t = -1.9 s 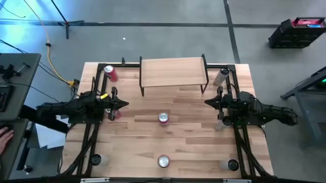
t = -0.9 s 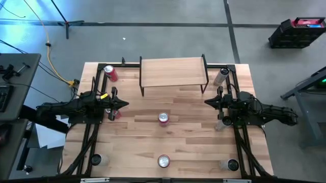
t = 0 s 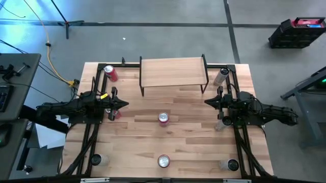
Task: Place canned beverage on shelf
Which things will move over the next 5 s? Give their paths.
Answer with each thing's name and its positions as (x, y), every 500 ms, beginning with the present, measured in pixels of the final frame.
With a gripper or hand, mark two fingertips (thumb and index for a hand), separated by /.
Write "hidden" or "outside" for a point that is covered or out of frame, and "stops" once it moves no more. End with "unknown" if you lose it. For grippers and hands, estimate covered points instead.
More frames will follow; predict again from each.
robot's right gripper: (204, 101)/(204, 101) (204, 101)/(204, 101) (204, 101)/(204, 101) (204, 100)/(204, 99) (206, 98)/(206, 98) (220, 90)/(220, 90) (204, 100)/(204, 99) (172, 109)/(171, 100) (164, 116)/(162, 103) (165, 121)/(163, 108) (163, 124)/(161, 112)

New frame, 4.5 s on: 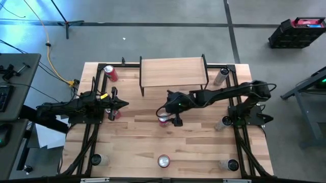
robot's right gripper: (165, 121)/(163, 108) (163, 124)/(161, 112) (163, 124)/(161, 113) (161, 123)/(159, 113) (159, 121)/(158, 111) (158, 120)/(158, 110) (157, 119)/(157, 109) (157, 119)/(158, 109) (157, 122)/(156, 109) (157, 122)/(155, 110) (160, 125)/(155, 114)

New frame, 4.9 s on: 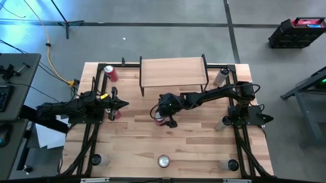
red soda can: (159, 119) (155, 113) (151, 96) (154, 68) (158, 58) (155, 59) (158, 60) (162, 58) (165, 56) (168, 58) (175, 58)
human hand: outside outside outside outside (175, 180)/(178, 176) (170, 176)/(172, 170) (173, 175)/(177, 170) (175, 174)/(180, 170) outside outside outside
robot's right gripper: (160, 125)/(155, 113) (157, 121)/(154, 112) (147, 98)/(148, 88) (152, 65)/(156, 56) (155, 59)/(159, 51) (152, 59)/(156, 51) (154, 62)/(158, 54) (162, 58)/(165, 50) (159, 56)/(161, 48) (165, 58)/(166, 50) (168, 58)/(169, 50)

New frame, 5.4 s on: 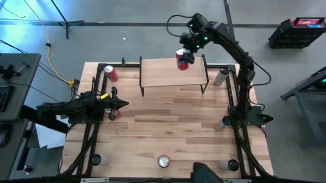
red soda can: (182, 59) (175, 56) (169, 57) (165, 59) stops
robot's right gripper: (179, 60)/(180, 52) (169, 56)/(171, 47) (164, 58)/(166, 50) (162, 59)/(164, 51) (162, 59)/(163, 51) (161, 60)/(164, 49) (161, 60)/(164, 49) (161, 57)/(164, 45) (164, 106)/(162, 89) (173, 140)/(173, 123) (175, 159)/(176, 144)

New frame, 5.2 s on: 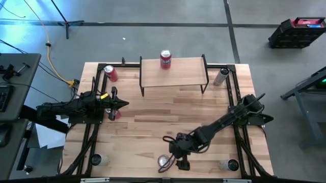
red soda can: (164, 161) (164, 161) (164, 161) (163, 160) (162, 159) (162, 159) (161, 155) stops
robot's right gripper: (176, 165)/(176, 150) outside/(175, 168) outside/(173, 179) outside/(168, 171) outside/(161, 168) (163, 179)/(158, 163) (159, 169)/(156, 153) (157, 171)/(154, 154) (158, 162)/(156, 146) (159, 161)/(158, 145) (158, 159)/(157, 145)

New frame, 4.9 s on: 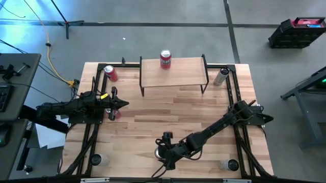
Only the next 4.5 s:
red soda can: (160, 152) (161, 152) (164, 131) (163, 98) (162, 76) (164, 74) stops
robot's right gripper: (158, 159)/(157, 144) (159, 158)/(158, 146) (162, 137)/(162, 125) (158, 96)/(159, 84) (160, 77)/(162, 66) (163, 75)/(165, 65) stops

